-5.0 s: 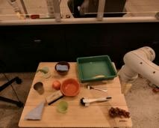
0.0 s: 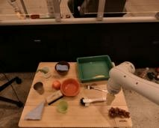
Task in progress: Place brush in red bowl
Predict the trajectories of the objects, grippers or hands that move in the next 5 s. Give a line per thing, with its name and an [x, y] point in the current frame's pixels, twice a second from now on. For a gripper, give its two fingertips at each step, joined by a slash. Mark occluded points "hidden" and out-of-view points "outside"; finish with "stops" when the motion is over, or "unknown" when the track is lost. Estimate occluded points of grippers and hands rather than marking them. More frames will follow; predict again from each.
robot's right gripper: [107, 104]/[107, 86] [105, 106]/[105, 89] [102, 108]/[102, 91] [100, 110]/[100, 94] [99, 112]/[98, 95] [99, 113]/[98, 96] [98, 113]/[97, 97] [98, 113]/[97, 97] [99, 114]/[98, 98] [99, 115]/[98, 99] [99, 115]/[99, 99]

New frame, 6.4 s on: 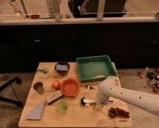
white dish brush with black bristles: [96, 102] [94, 100] [93, 98] [91, 96] [90, 94] [89, 92] [87, 90] [86, 88] [85, 87] [84, 86] [84, 85]
robot's right gripper: [96, 110]/[96, 103] [96, 107]/[96, 106] [96, 107]/[96, 106] [97, 104]/[96, 103] [96, 102]/[96, 101] [94, 98]/[94, 96] [91, 93]/[91, 92] [86, 90]/[86, 89] [81, 89]/[81, 88] [79, 87]/[79, 86] [78, 86]/[78, 85]

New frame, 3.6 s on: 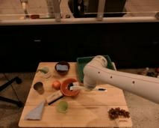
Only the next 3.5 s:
white dish brush with black bristles: [85, 88] [85, 87] [84, 86] [84, 84] [83, 83] [83, 82] [82, 81] [81, 80]
robot's right gripper: [86, 90]/[86, 89] [80, 89]/[80, 88] [78, 87]/[78, 86] [78, 85]/[78, 84] [78, 84]/[78, 83] [79, 83]/[79, 82] [81, 82]/[81, 81] [81, 82]/[81, 81]

